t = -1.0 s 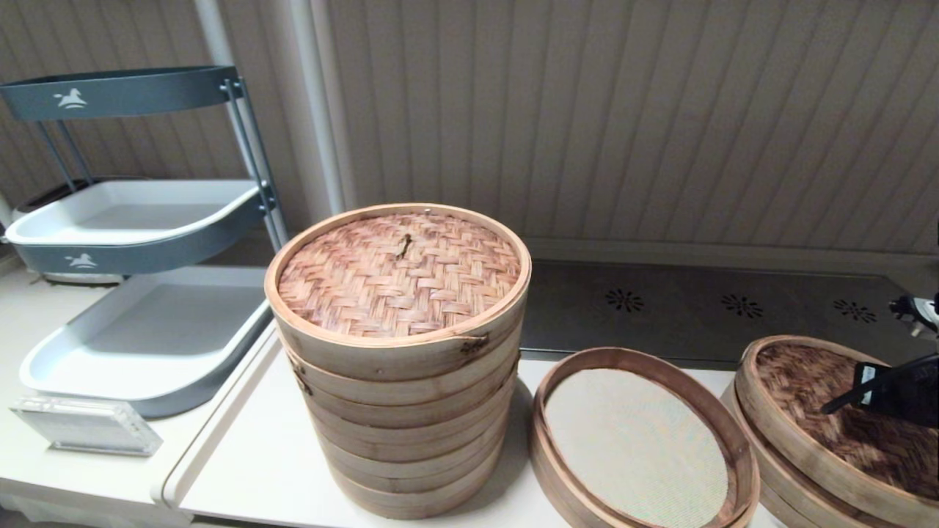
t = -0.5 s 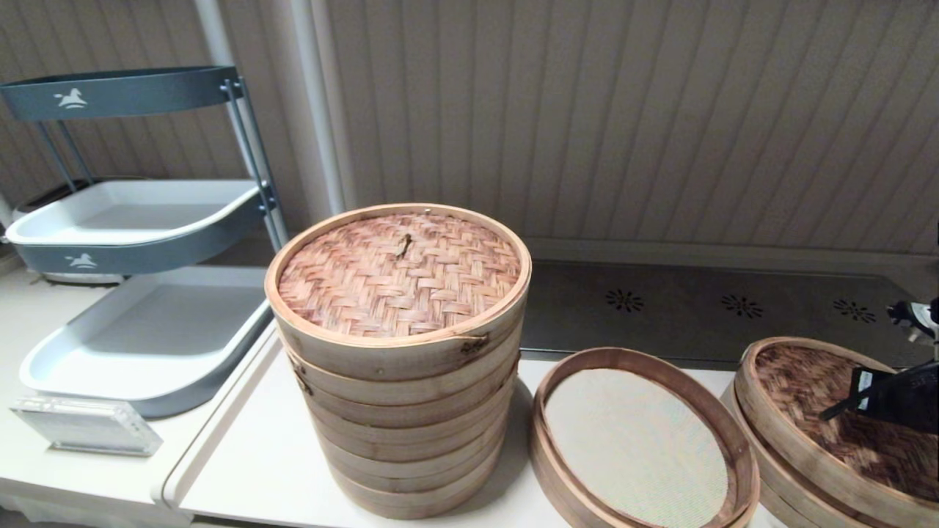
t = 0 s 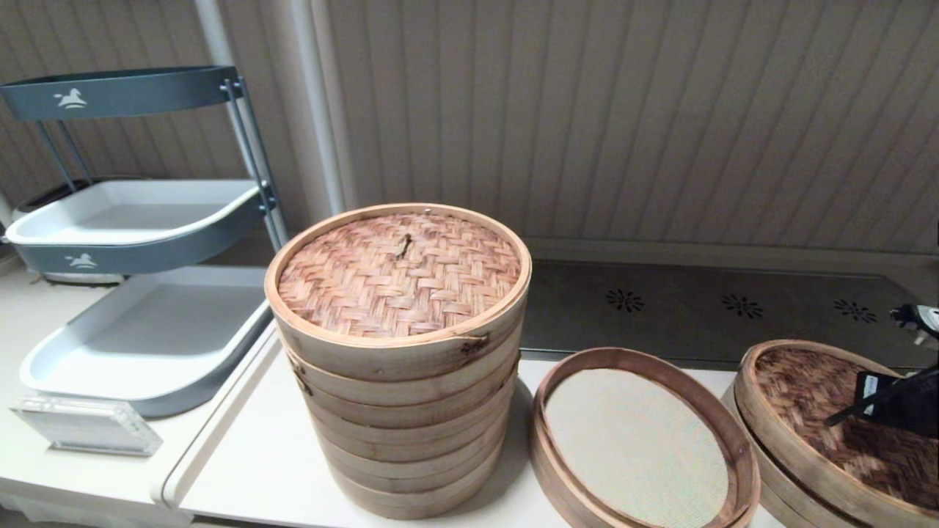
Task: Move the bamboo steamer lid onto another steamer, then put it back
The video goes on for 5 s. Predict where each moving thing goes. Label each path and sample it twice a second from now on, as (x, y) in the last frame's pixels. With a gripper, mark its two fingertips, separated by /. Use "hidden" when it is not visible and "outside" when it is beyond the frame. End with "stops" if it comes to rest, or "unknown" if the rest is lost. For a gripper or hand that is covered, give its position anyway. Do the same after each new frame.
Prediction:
robot's right gripper: (871, 405)/(877, 406) (870, 404)/(876, 405) (865, 409)/(871, 410) (843, 406)/(891, 416) (829, 386)/(911, 405) (869, 382)/(923, 393) (920, 439)/(924, 440) outside outside outside outside

